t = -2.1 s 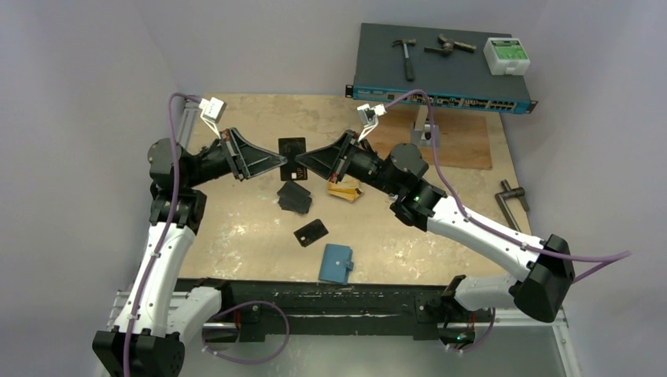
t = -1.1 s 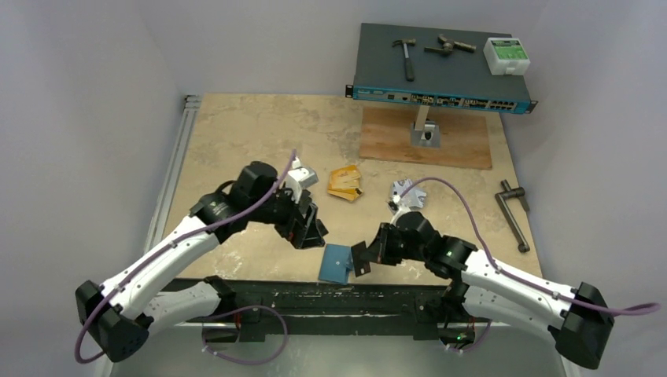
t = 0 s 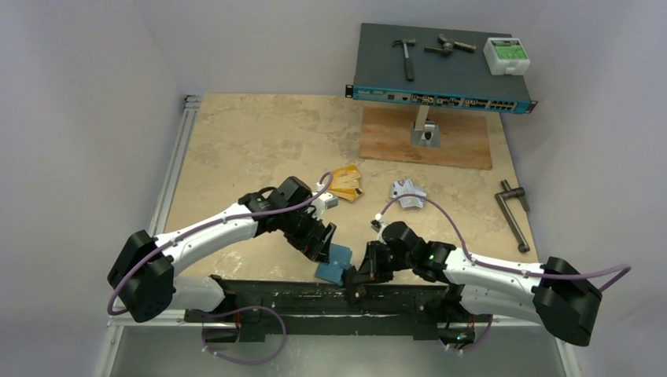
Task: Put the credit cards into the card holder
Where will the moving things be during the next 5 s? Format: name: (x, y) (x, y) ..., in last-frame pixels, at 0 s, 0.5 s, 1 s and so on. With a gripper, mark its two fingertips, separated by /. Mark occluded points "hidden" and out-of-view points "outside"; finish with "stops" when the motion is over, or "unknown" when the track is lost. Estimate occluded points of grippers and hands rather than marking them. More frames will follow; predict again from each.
black credit card: (354, 285) (345, 276) (333, 267) (328, 263) (325, 255) (326, 250) (334, 255) (351, 267) (360, 277) stops
blue card holder: (333, 263) (330, 262) (327, 261) (322, 260) (317, 256) (315, 251) (318, 247) (338, 247) (343, 248) stops
robot's left gripper: (310, 246)/(329, 262) (314, 253)/(331, 268) (315, 253)/(331, 269) (306, 246)/(320, 257) (307, 240)/(317, 252) (302, 242)/(308, 250) (307, 242)/(308, 242) (329, 246)/(329, 247) stops
robot's right gripper: (352, 281)/(353, 281) (343, 272)/(344, 272) (330, 260)/(331, 260) (326, 259)/(327, 259) (321, 251)/(323, 251) (325, 246)/(326, 246) (334, 252)/(335, 252) (351, 264)/(352, 264) (362, 276)/(363, 276) (359, 273)/(360, 274) (357, 271)/(358, 271)

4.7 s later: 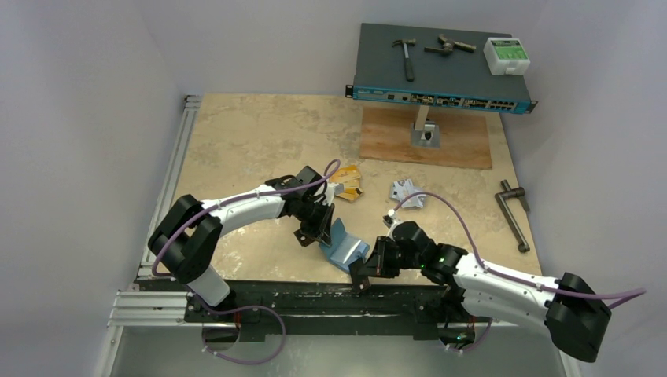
black credit card: (360, 275) (356, 273) (348, 260) (344, 256) (340, 251) (336, 246) (334, 244) (331, 243) (328, 240) (322, 235) (320, 232)
blue card holder: (344, 248) (343, 247) (343, 248) (340, 244) (336, 239) (332, 234) (329, 233) (327, 232) (322, 231) (315, 231) (311, 230)
black credit card: (311, 232) (311, 232) (311, 232) (309, 233) (306, 233) (304, 233) (303, 233) (302, 233) (300, 233) (295, 231) (293, 230)
robot's left gripper: (331, 245)/(331, 245) (330, 245)/(331, 245) (326, 246)/(338, 248) (327, 245)/(339, 246) (327, 244)/(338, 246) (318, 242)/(329, 243) (316, 240)/(324, 240) (320, 240)/(322, 240) (306, 232)/(316, 236) (296, 221)/(318, 228) (295, 219)/(314, 233)
robot's right gripper: (359, 272)/(360, 272) (356, 270)/(357, 271) (346, 256)/(347, 256) (342, 251)/(343, 252) (341, 245)/(342, 246) (337, 244)/(338, 244) (332, 240)/(333, 241) (332, 240)/(333, 240) (326, 236)/(327, 236) (322, 231)/(323, 231) (318, 228)/(319, 228)

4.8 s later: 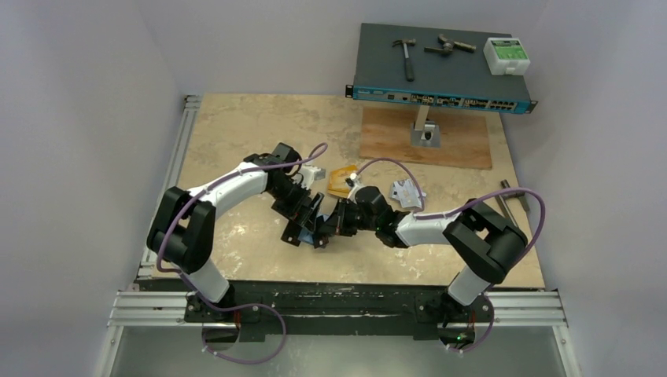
black credit card: (320, 232) (319, 231) (319, 232) (326, 234) (333, 236) (342, 233) (355, 221) (361, 202) (361, 183) (364, 166) (362, 160)
blue card holder: (312, 230) (311, 230) (312, 230) (320, 226) (328, 223) (332, 218) (330, 212) (336, 206) (346, 181) (348, 169) (348, 171)
robot's left gripper: (294, 220)/(314, 231) (297, 216)/(314, 234) (293, 216)/(305, 230) (294, 223)/(300, 229) (308, 229)/(308, 229) (328, 227)/(329, 227) (326, 219)/(326, 219) (323, 216)/(323, 217) (331, 190)/(331, 190) (333, 180)/(333, 181) (333, 184)/(333, 184)
robot's right gripper: (319, 229)/(320, 229) (316, 226)/(317, 226) (315, 227)/(316, 227) (317, 230)/(318, 230) (330, 242)/(331, 242) (343, 231)/(343, 231) (362, 218)/(362, 218) (361, 201)/(362, 201) (365, 179)/(365, 178) (370, 163)/(370, 162) (365, 158)/(366, 157)

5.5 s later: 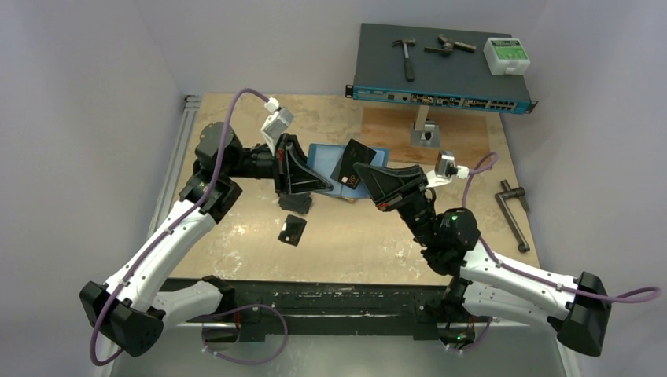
black credit card: (353, 164) (353, 171) (347, 173) (345, 171) (337, 169) (336, 171) (335, 177) (335, 183) (332, 197) (335, 259) (331, 270)
blue card holder: (347, 171) (349, 171) (349, 173) (344, 171) (341, 170) (338, 171) (338, 178) (338, 185) (333, 198) (341, 258) (338, 268)
robot's left gripper: (332, 184)/(332, 185) (332, 180)/(332, 185) (332, 182)/(331, 184) (330, 181)/(330, 185) (330, 182)/(329, 185) (328, 181)/(328, 183) (327, 185)/(327, 186) (327, 185)/(327, 186) (313, 205)/(324, 219) (294, 217)/(307, 240) (305, 242)/(295, 277)
robot's right gripper: (356, 163)/(356, 162) (356, 168)/(356, 167) (350, 171)/(350, 171) (347, 169)/(347, 169) (336, 167)/(336, 166) (339, 180)/(345, 175) (380, 178)/(395, 174) (349, 189)/(351, 188) (342, 212)/(344, 211) (356, 264)/(358, 264) (348, 271)/(354, 270)

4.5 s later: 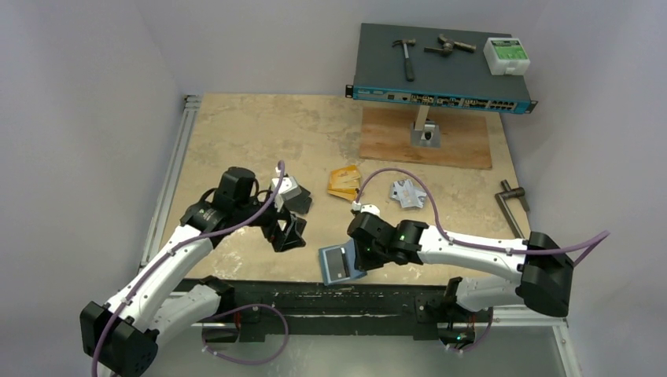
blue card holder: (342, 262) (338, 269) (344, 269) (345, 272) (337, 274) (329, 276) (327, 277) (327, 277) (327, 277) (326, 276) (326, 270)
robot's left gripper: (294, 218)/(305, 242) (308, 245)/(296, 279) (322, 259)/(305, 282) (328, 270)/(310, 287) (321, 272)/(312, 280) (309, 281)/(306, 283) (306, 283)/(304, 285) (305, 283)/(304, 284) (305, 283)/(304, 284) (306, 282)/(305, 283) (310, 276)/(309, 277)
robot's right gripper: (357, 265)/(359, 265) (346, 269)/(355, 269) (358, 248)/(371, 250) (342, 256)/(349, 257) (330, 262)/(336, 262) (338, 258)/(349, 259) (332, 262)/(340, 262) (330, 266)/(338, 265) (335, 263)/(343, 262) (332, 269)/(338, 268) (323, 274)/(330, 273)

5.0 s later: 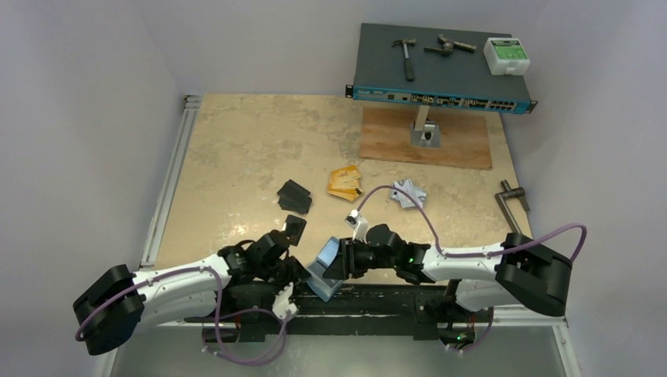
blue card holder: (326, 270) (326, 262) (333, 260) stops
robot's left gripper: (310, 275)/(309, 276) (312, 267)/(309, 270) (310, 261)/(299, 273) (305, 259)/(296, 271) (315, 257)/(305, 267) (311, 264)/(301, 271) (312, 263)/(302, 271) (311, 264)/(303, 270) (302, 267)/(301, 268) (303, 258)/(301, 260) (303, 222)/(301, 236)
robot's right gripper: (323, 275)/(329, 273) (325, 267)/(329, 267) (315, 250)/(318, 249) (313, 258)/(318, 257) (313, 253)/(323, 252) (323, 257)/(335, 257) (320, 256)/(334, 257) (316, 260)/(330, 260) (321, 256)/(336, 256) (327, 248)/(341, 246) (343, 190)/(370, 193)

